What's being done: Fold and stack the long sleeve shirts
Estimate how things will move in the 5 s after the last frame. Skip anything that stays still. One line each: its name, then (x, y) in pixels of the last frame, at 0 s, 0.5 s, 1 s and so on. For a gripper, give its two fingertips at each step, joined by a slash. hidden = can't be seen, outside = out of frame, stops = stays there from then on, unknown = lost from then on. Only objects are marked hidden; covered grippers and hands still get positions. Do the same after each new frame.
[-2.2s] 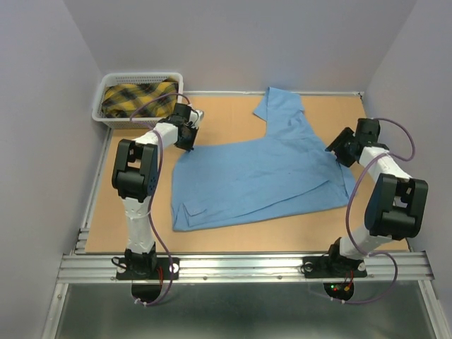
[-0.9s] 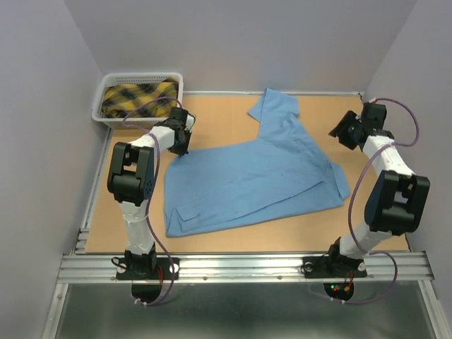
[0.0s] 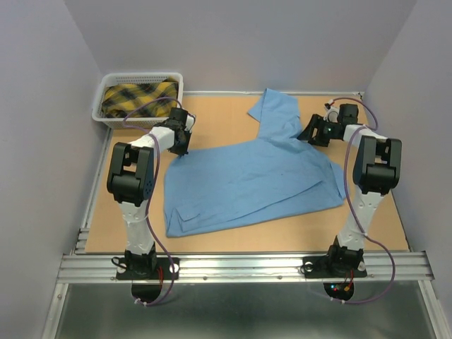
light blue long sleeve shirt: (256, 175) (256, 175) (255, 175) (255, 175) (255, 175) (257, 173) (262, 167) (258, 169) (259, 169) (263, 171) (268, 174)
robot's left gripper: (181, 154)/(181, 154) (181, 154)/(181, 154) (179, 154)/(179, 154) (179, 154)/(179, 154) (179, 154)/(179, 154) (179, 154)/(179, 154) (182, 153)/(182, 153) (171, 141)/(188, 143) (217, 143)/(232, 144) (209, 162)/(223, 161) (213, 157)/(227, 156)
robot's right gripper: (297, 138)/(307, 142) (297, 137)/(297, 137) (310, 112)/(310, 112) (294, 126)/(302, 128) (287, 135)/(292, 136) (295, 130)/(295, 130) (305, 117)/(310, 116) (317, 111)/(327, 116) (315, 150)/(318, 156) (332, 168)/(332, 175) (333, 141)/(333, 149)

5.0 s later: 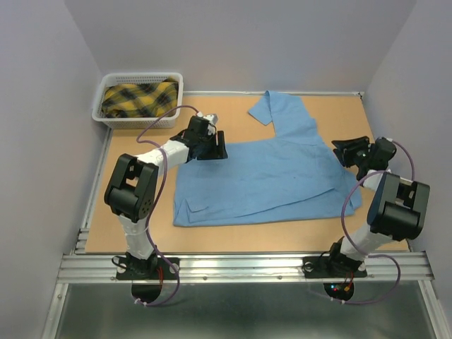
robot's left gripper: (213, 157)/(227, 156) (203, 162)/(215, 159) (202, 162)/(214, 158) (205, 152)/(217, 149) (178, 130)/(195, 132) (185, 141)/(196, 145) (190, 142)/(197, 145) (195, 144)/(195, 144) stops
robot's right gripper: (333, 141)/(333, 149) (333, 160)/(333, 167) (339, 145)/(340, 151) (319, 138)/(321, 144) (332, 130)/(342, 139) (331, 135)/(345, 145) (331, 133)/(345, 143) (322, 135)/(339, 141) (314, 139)/(325, 140) (313, 140)/(319, 140) (320, 137)/(320, 137)

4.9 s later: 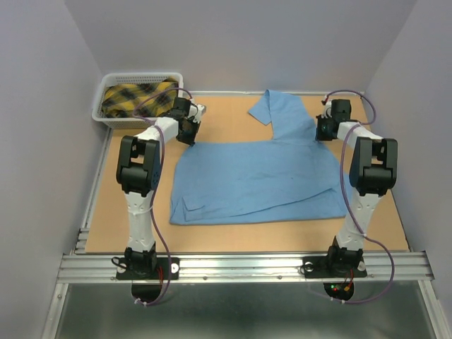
light blue long sleeve shirt: (265, 173) (265, 166) (264, 172) (265, 177) (265, 180) stops
robot's left gripper: (193, 145)/(193, 145) (188, 137)/(188, 137) (185, 148)/(185, 148) (185, 155)/(185, 155) (187, 174)/(187, 174) (177, 165)/(194, 163) (191, 161)/(205, 158) (188, 163)/(207, 161) (184, 165)/(203, 164) stops
robot's right gripper: (319, 138)/(319, 138) (324, 124)/(324, 124) (323, 139)/(323, 139) (325, 147)/(325, 147) (325, 165)/(325, 165) (326, 151)/(338, 159) (314, 136)/(326, 142) (307, 128)/(320, 130) (302, 125)/(314, 125) (300, 122)/(300, 122) (302, 113)/(302, 113)

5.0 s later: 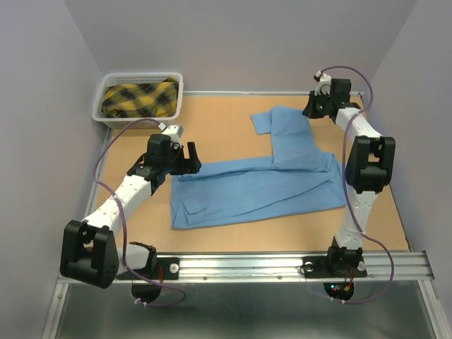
light blue long sleeve shirt: (265, 182) (264, 186) (260, 191) stops
robot's left gripper: (181, 165)/(200, 164) (178, 164)/(198, 163) (180, 167)/(199, 165) (190, 171)/(209, 170) (205, 169)/(225, 170) (205, 166)/(223, 168) (196, 176)/(213, 177) (191, 175)/(209, 174) (190, 179)/(207, 178) (187, 179)/(204, 177) (190, 168)/(208, 166)
robot's right gripper: (302, 113)/(302, 113) (289, 139)/(289, 139) (268, 186)/(268, 186) (263, 203)/(270, 200) (274, 176)/(288, 178) (279, 169)/(290, 172) (275, 160)/(285, 163) (271, 162)/(278, 164) (268, 163)/(277, 165) (269, 159)/(269, 159) (253, 160)/(254, 160)

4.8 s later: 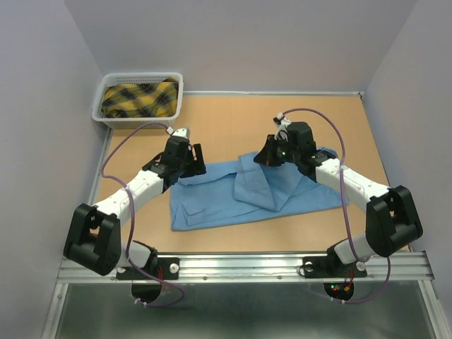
robot's left gripper: (187, 170)/(205, 167) (206, 173)/(224, 171) (252, 164)/(271, 164) (257, 173)/(271, 174) (257, 168)/(270, 168) (264, 172)/(264, 172) (260, 154)/(260, 154) (252, 125)/(252, 125) (252, 107)/(252, 107) (256, 91)/(256, 91) (218, 152)/(218, 152)
robot's right gripper: (254, 159)/(254, 159) (259, 170)/(268, 170) (284, 161)/(304, 166) (300, 162)/(321, 172) (304, 166)/(324, 177) (304, 167)/(324, 177) (303, 169)/(323, 179) (309, 160)/(327, 171) (312, 153)/(326, 166) (314, 148)/(326, 161) (309, 164)/(321, 178)

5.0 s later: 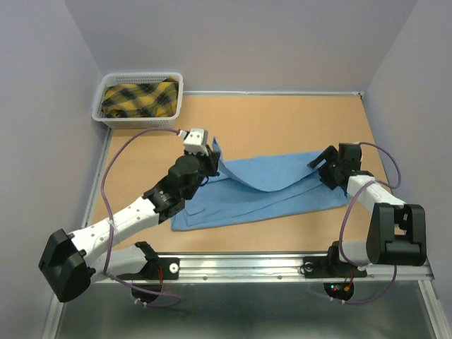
robot's left gripper: (218, 152)/(218, 152) (211, 184)/(211, 184) (192, 199)/(206, 188) (189, 210)/(203, 199) (186, 199)/(199, 194) (188, 207)/(201, 204) (193, 209)/(203, 207) (195, 201)/(195, 201) (194, 175)/(194, 175) (190, 157)/(190, 157) (194, 142)/(194, 142)
robot's right gripper: (309, 164)/(321, 178) (313, 153)/(324, 167) (312, 153)/(324, 166) (310, 151)/(322, 164) (307, 155)/(318, 167) (306, 155)/(317, 167) (306, 155)/(317, 167) (307, 156)/(318, 167) (308, 158)/(320, 170) (309, 159)/(321, 171) (311, 154)/(323, 166)

